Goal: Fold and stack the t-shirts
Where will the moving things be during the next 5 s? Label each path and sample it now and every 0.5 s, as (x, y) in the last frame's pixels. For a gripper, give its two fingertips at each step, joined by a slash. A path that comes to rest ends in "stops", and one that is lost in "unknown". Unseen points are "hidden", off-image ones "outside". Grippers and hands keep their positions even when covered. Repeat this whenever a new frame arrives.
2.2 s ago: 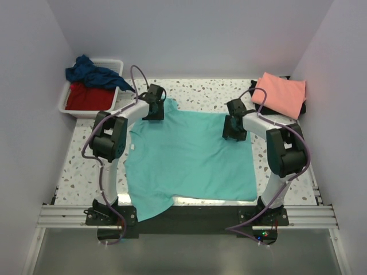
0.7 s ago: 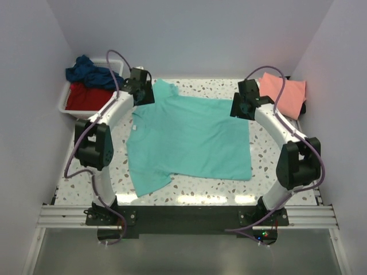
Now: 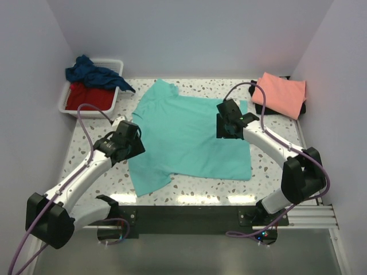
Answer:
robot's left gripper: (130, 154)/(142, 149) (128, 173)/(138, 168) (135, 188)/(144, 184) (135, 193)/(144, 188) (136, 193)/(143, 188) (136, 196)/(143, 191) (142, 192)/(142, 191) (142, 181)/(142, 181) (146, 165)/(146, 165) (147, 161)/(147, 161) (146, 159)/(146, 159)
robot's right gripper: (221, 135)/(232, 135) (220, 142)/(230, 142) (220, 146)/(229, 146) (220, 147)/(230, 147) (221, 147)/(231, 147) (221, 147)/(231, 147) (222, 149)/(231, 149) (228, 154)/(237, 155) (238, 168)/(247, 170) (243, 178)/(251, 181) (243, 178)/(250, 181)

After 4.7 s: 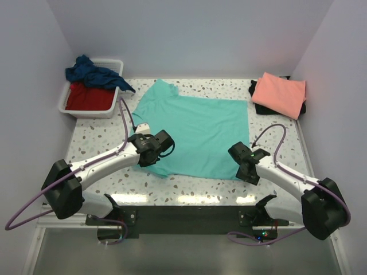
teal t-shirt: (188, 133) (188, 132) (188, 132) (188, 131) (189, 129) (188, 126) (188, 123) stops
robot's left gripper: (147, 160)/(147, 160) (146, 159)/(146, 159) (144, 157)/(144, 157) (138, 156)/(138, 156) (133, 152)/(133, 152) (136, 142)/(136, 142) (137, 129)/(137, 129) (136, 125)/(136, 125) (140, 122)/(140, 122) (144, 120)/(144, 120) (143, 118)/(150, 115)
robot's right gripper: (243, 178)/(251, 182) (243, 176)/(249, 179) (244, 175)/(244, 175) (247, 173)/(247, 173) (247, 168)/(247, 168) (247, 159)/(247, 159) (249, 151)/(249, 151) (246, 145)/(246, 145) (244, 143)/(244, 143) (243, 142)/(243, 142) (240, 139)/(245, 140)

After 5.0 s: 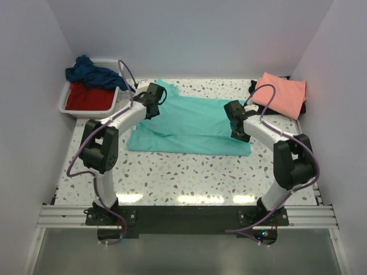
teal t-shirt: (188, 122) (188, 122) (188, 122) (188, 122) (188, 122) (188, 122) (188, 122) (188, 123) (189, 128) (192, 139) (192, 143)
robot's left gripper: (143, 116)/(151, 113) (147, 127)/(155, 126) (151, 137)/(158, 137) (155, 129)/(161, 128) (158, 119)/(165, 119) (160, 105)/(169, 105) (146, 128)/(155, 127) (144, 147)/(153, 145) (140, 157)/(148, 155) (137, 167)/(146, 166) (136, 164)/(145, 162)
robot's right gripper: (240, 138)/(245, 140) (240, 136)/(246, 137) (239, 135)/(245, 137) (239, 135)/(245, 137) (240, 135)/(245, 136) (234, 124)/(240, 125) (228, 142)/(235, 143) (226, 149)/(232, 150) (228, 155)/(234, 156) (234, 171)/(239, 172) (239, 174)/(244, 176)

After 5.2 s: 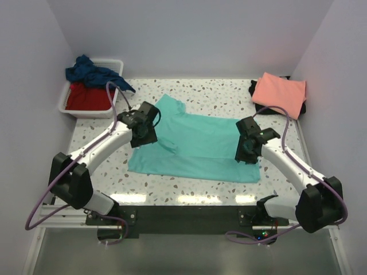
robot's left gripper: (140, 146)/(151, 143) (152, 112)/(164, 109) (158, 100)/(169, 99) (154, 92)/(165, 91) (159, 96)/(169, 94) (163, 96)/(168, 95) (165, 96)/(165, 96) (165, 94)/(165, 94) (164, 91)/(164, 91) stops
robot's right gripper: (239, 161)/(245, 163) (234, 141)/(242, 143) (230, 139)/(237, 141) (225, 132)/(232, 133) (224, 131)/(230, 132) (224, 131)/(229, 132) (227, 131)/(232, 132) (246, 127)/(252, 129) (252, 121)/(258, 123) (253, 124)/(259, 126) (253, 121)/(259, 123)

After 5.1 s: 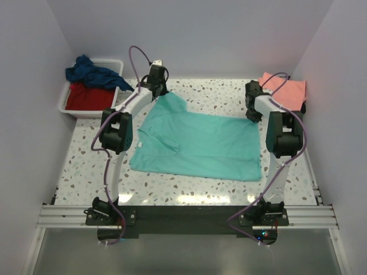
teal t-shirt: (193, 142) (194, 141) (194, 140) (194, 145) (195, 149) (195, 152) stops
robot's left gripper: (163, 91)/(163, 91) (162, 90)/(162, 90) (159, 88)/(159, 88) (151, 104)/(151, 104) (149, 116)/(149, 116) (149, 126)/(149, 126) (147, 136)/(147, 136) (145, 144)/(145, 144) (144, 145)/(144, 145) (143, 145)/(143, 145) (147, 125)/(147, 125)
robot's right gripper: (255, 121)/(257, 122) (256, 122)/(256, 122) (261, 120)/(261, 120) (261, 130)/(261, 130) (259, 140)/(259, 140) (260, 148)/(260, 148) (258, 150)/(260, 151) (254, 152)/(259, 154) (254, 153)/(256, 154) (255, 148)/(255, 148) (255, 137)/(259, 138)

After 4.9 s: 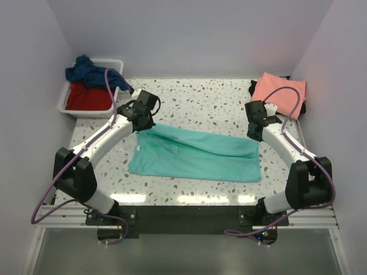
teal t-shirt: (194, 154) (194, 154) (194, 154) (194, 154) (194, 154) (193, 149) (191, 143) (191, 142) (191, 145) (192, 149) (192, 152)
robot's left gripper: (146, 126)/(146, 126) (147, 125)/(147, 125) (147, 127)/(147, 127) (147, 128)/(147, 128) (147, 127)/(147, 127) (145, 99)/(145, 99) (149, 90)/(149, 90) (147, 91)/(147, 91) (141, 107)/(141, 107) (138, 121)/(138, 121) (136, 136)/(136, 136)
robot's right gripper: (257, 138)/(257, 138) (252, 145)/(259, 148) (251, 149)/(256, 151) (252, 151)/(253, 152) (253, 150)/(253, 150) (255, 132)/(255, 132) (251, 115)/(251, 115) (248, 112)/(248, 112) (252, 118)/(252, 118) (254, 129)/(254, 129) (253, 142)/(253, 142)

